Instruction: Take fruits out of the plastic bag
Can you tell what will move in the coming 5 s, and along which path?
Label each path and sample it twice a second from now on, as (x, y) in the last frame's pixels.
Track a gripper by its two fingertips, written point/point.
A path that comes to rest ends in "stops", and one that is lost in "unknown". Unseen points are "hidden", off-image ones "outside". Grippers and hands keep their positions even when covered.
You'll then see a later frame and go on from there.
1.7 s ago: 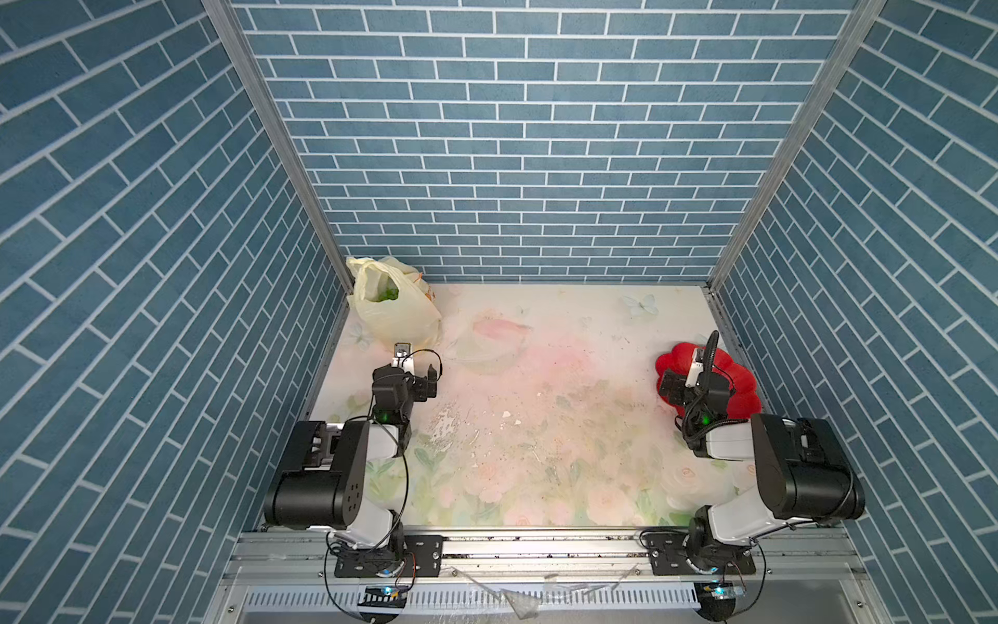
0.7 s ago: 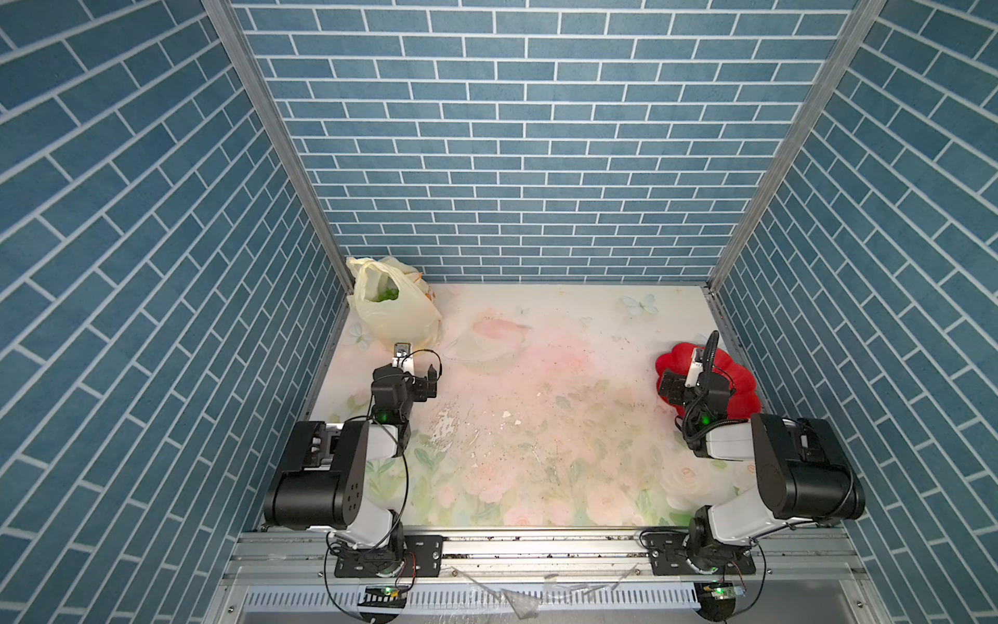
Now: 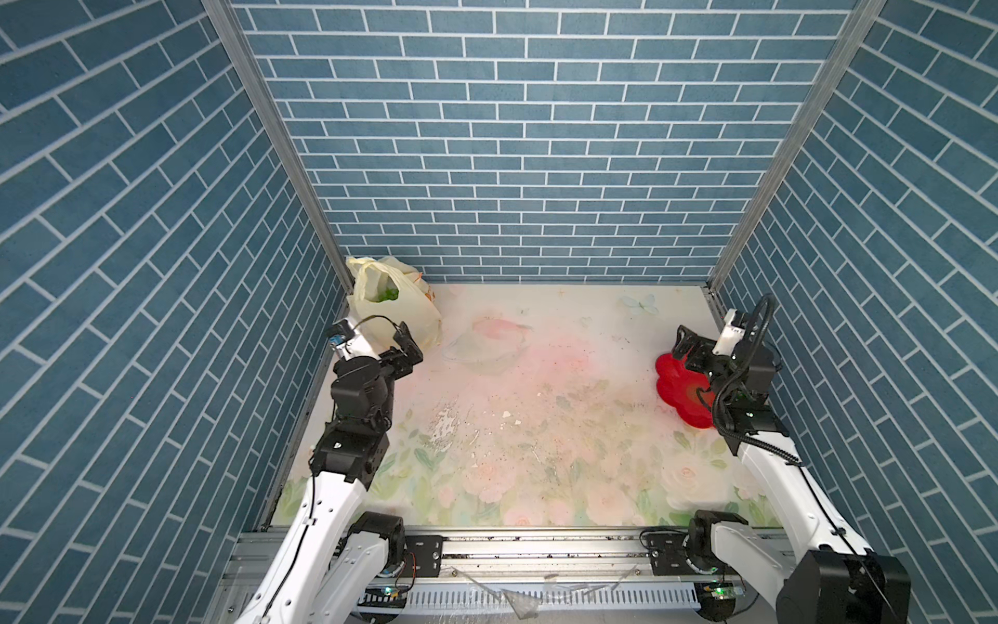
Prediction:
cream plastic bag with fruit print: (395, 306) (397, 308) (400, 308) (401, 303) (409, 292) (467, 320) (526, 348) (561, 371) (561, 385) stops
robot's left gripper: (364, 343)/(404, 325) (362, 290)/(402, 266) (371, 286)/(397, 255) (369, 249)/(381, 231) (397, 200)/(397, 200) (467, 203)/(467, 203) (559, 244)/(559, 244) (550, 305)/(556, 309) (525, 311)/(556, 325) (507, 315)/(541, 326) (501, 309)/(532, 316)
robot's right gripper: (681, 327)/(719, 339) (677, 334)/(711, 349) (677, 335)/(710, 351) (673, 340)/(705, 356) (671, 342)/(702, 358) (669, 344)/(698, 361) (664, 345)/(693, 362) (641, 338)/(672, 351) (623, 334)/(659, 340) (564, 334)/(601, 326) (531, 352)/(568, 333)

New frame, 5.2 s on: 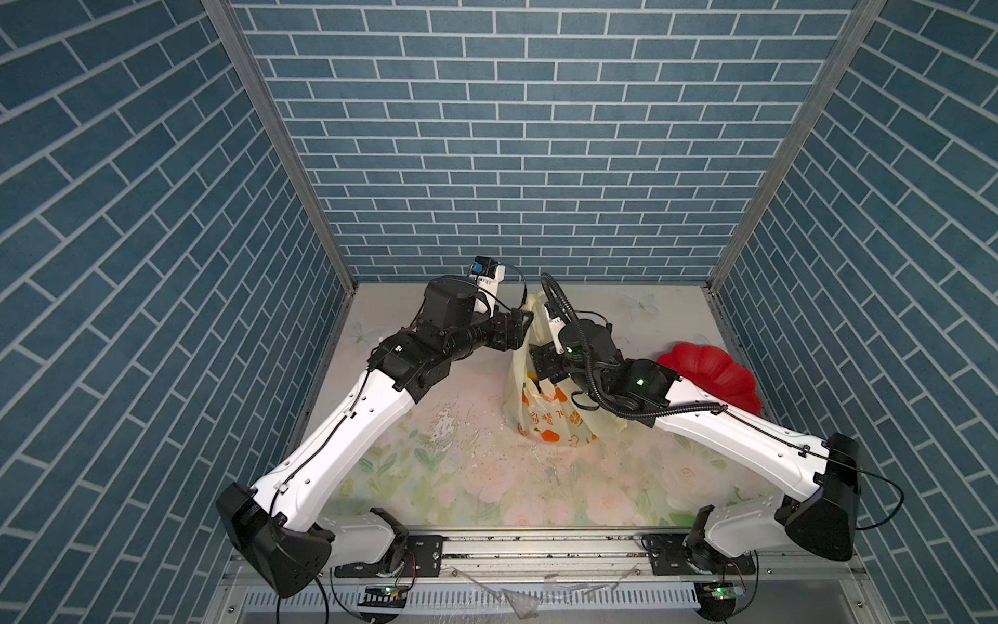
cream plastic bag with fruit print: (561, 385) (557, 381) (556, 369) (549, 352) (535, 373) (533, 371) (538, 370) (538, 370) (535, 372) (534, 375) (542, 375)
robot's left gripper: (501, 309)/(532, 316) (515, 309)/(548, 317) (518, 304)/(521, 305) (500, 268)/(500, 268) (449, 375)/(449, 375) (436, 362)/(466, 352) (431, 357)/(473, 357) (517, 369)/(543, 375) (479, 361)/(509, 361) (477, 364)/(508, 361) (490, 365)/(493, 365)
robot's right gripper: (531, 345)/(568, 329) (576, 333)/(578, 332) (596, 324)/(597, 324) (608, 299)/(608, 299) (609, 371)/(609, 371) (599, 369)/(600, 369) (592, 355)/(593, 355) (592, 355)/(593, 355) (590, 359)/(591, 359) (586, 375)/(587, 375) (608, 376)/(609, 375)

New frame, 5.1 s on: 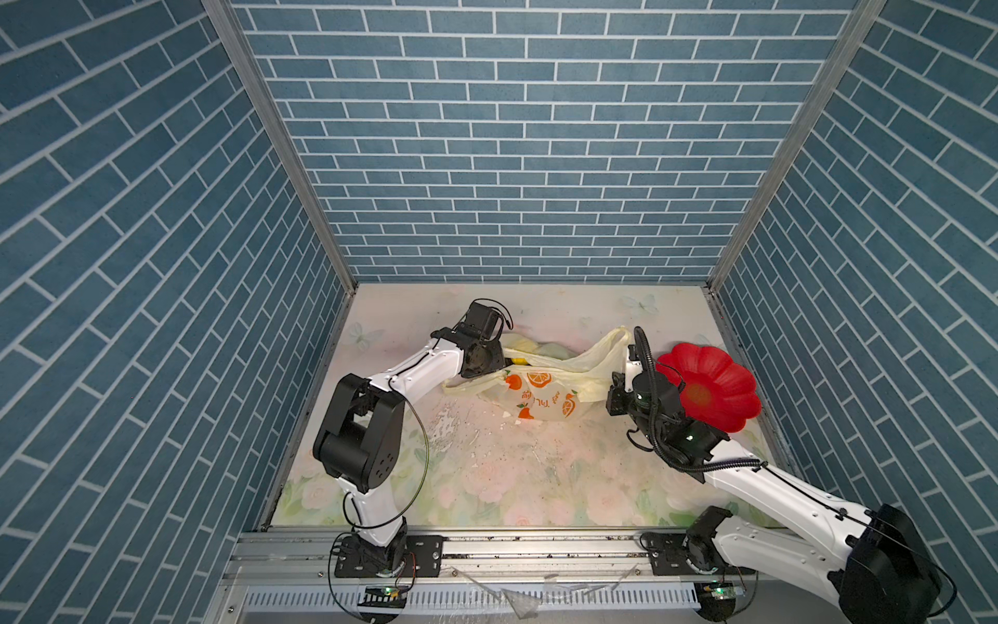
robot's left gripper: (493, 364)/(493, 364) (501, 350)/(501, 350) (502, 350)/(502, 350) (502, 351)/(502, 351) (499, 354)/(499, 354) (505, 356)/(505, 356) (509, 354)/(509, 354) (508, 354)/(508, 354) (501, 351)/(501, 351) (496, 330)/(496, 330) (512, 363)/(512, 363)
robot's right gripper: (613, 375)/(613, 375) (614, 357)/(644, 356) (589, 337)/(624, 333) (575, 373)/(608, 365) (586, 404)/(617, 398) (574, 384)/(606, 378) (546, 366)/(579, 359) (574, 376)/(604, 369) (598, 360)/(599, 359) (596, 298)/(596, 298) (584, 309)/(604, 313)

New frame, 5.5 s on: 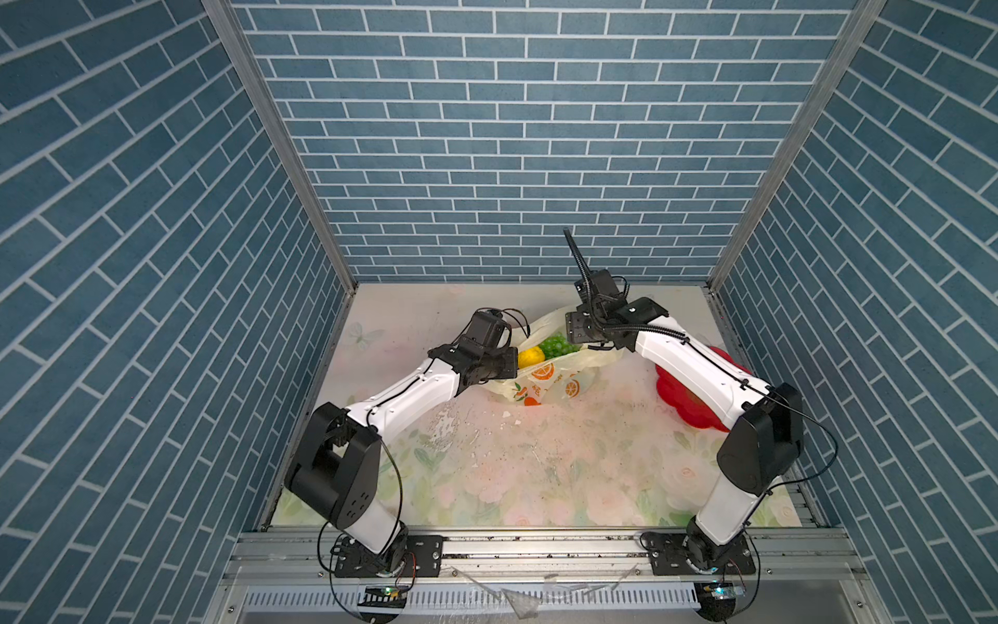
robot's left gripper: (513, 363)/(513, 363) (494, 363)/(494, 363) (483, 348)/(485, 348) (471, 360)/(501, 352) (486, 384)/(490, 383) (480, 383)/(480, 383) (499, 377)/(499, 377) (508, 379)/(508, 379) (510, 377)/(510, 377) (489, 379)/(498, 376) (470, 365)/(509, 375)
robot's right gripper: (571, 327)/(599, 325) (586, 363)/(595, 362) (599, 356)/(599, 356) (590, 347)/(590, 347) (592, 343)/(593, 343) (601, 324)/(601, 325) (601, 326)/(621, 338) (589, 344)/(617, 353) (580, 360)/(589, 363) (606, 367)/(606, 367) (609, 365)/(609, 365)

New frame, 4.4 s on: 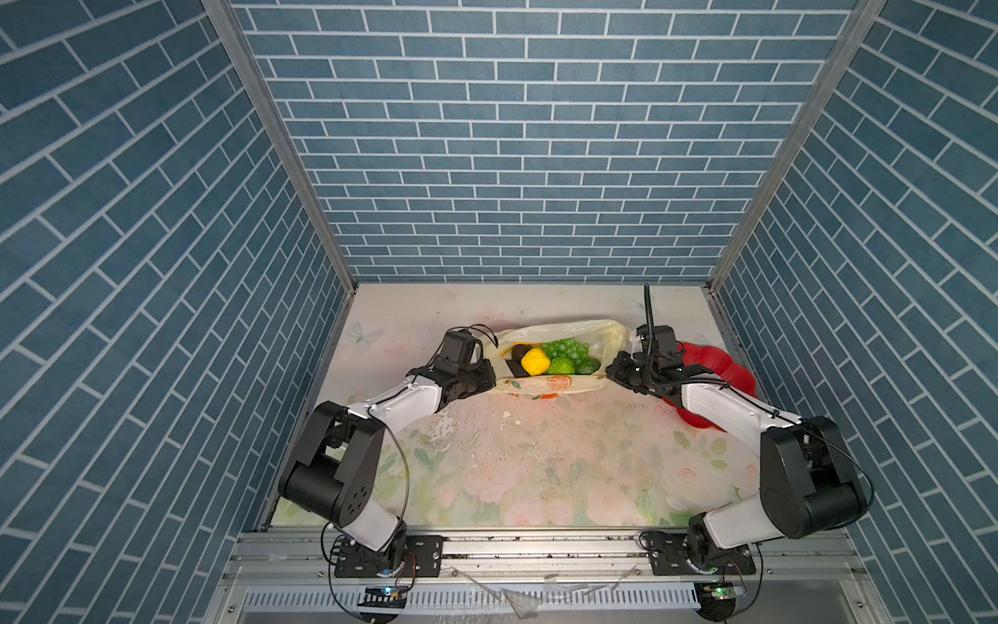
cream plastic bag with fruit print: (555, 357) (555, 356) (549, 352) (542, 348) (535, 345) (529, 343) (533, 345) (541, 349) (542, 349) (543, 348) (526, 342)
yellow lemon: (535, 362) (535, 362) hidden hidden hidden (519, 353) (519, 353) (519, 353) (519, 353) (519, 353) (503, 348)
green grapes: (564, 349) (566, 348) (559, 346) (553, 344) (549, 342) (549, 339) (549, 339) (549, 339) (549, 339) (548, 339) (530, 333)
robot's left gripper: (491, 377)/(495, 376) (468, 370)/(503, 373) (487, 343)/(517, 354) (473, 333)/(473, 333) (474, 306)/(481, 303) (456, 337)/(489, 332) (483, 362)/(500, 358) (483, 376)/(483, 376) (486, 376)/(486, 376) (484, 377)/(484, 377) (462, 381)/(462, 381)
robot's right gripper: (607, 369)/(607, 370) (609, 365)/(609, 366) (609, 366)/(610, 366) (608, 368)/(609, 368) (598, 365)/(599, 365) (582, 371)/(582, 371) (575, 369)/(576, 369) (586, 364)/(589, 366) (596, 341)/(620, 342) (581, 332)/(594, 329) (576, 315)/(576, 315)

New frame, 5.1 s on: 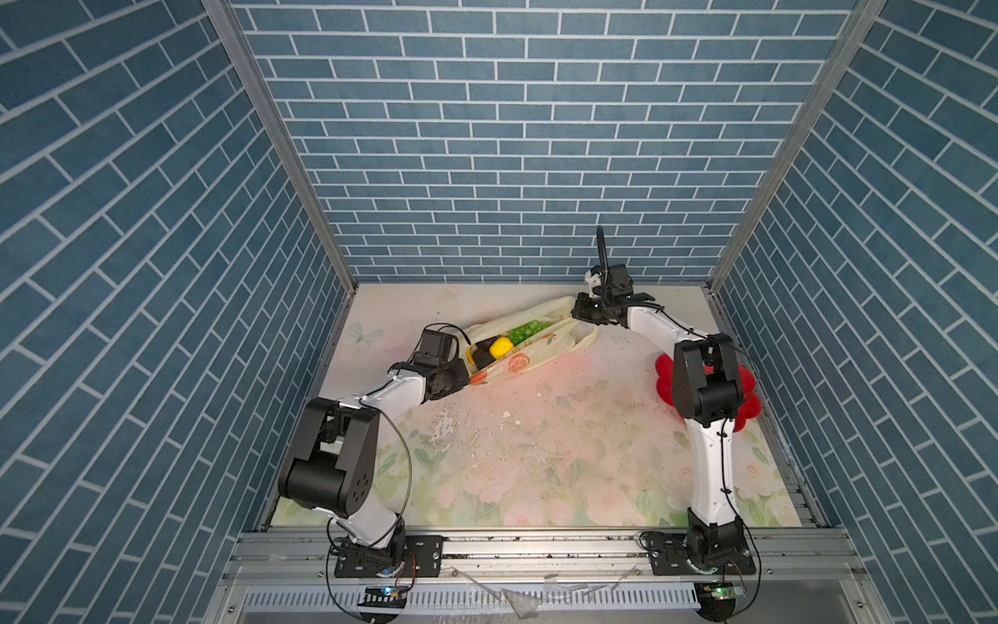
red flower-shaped bowl: (706, 385) (706, 385) (706, 385) (706, 385) (706, 385) (706, 385) (706, 385) (706, 385) (704, 389) (685, 398) (656, 410)
robot's left gripper: (461, 380)/(461, 380) (478, 387)/(478, 387) (477, 389)/(478, 389) (477, 390)/(477, 390) (477, 388)/(477, 388) (484, 383)/(484, 383) stops
robot's right gripper: (570, 310)/(571, 310) (562, 310)/(582, 315) (541, 331)/(564, 334) (571, 356)/(572, 356) (577, 365)/(577, 365) (586, 362)/(586, 362) (603, 352)/(628, 356) (640, 377)/(679, 384) (640, 396)/(674, 403) (612, 404)/(642, 407) (577, 425)/(605, 422)

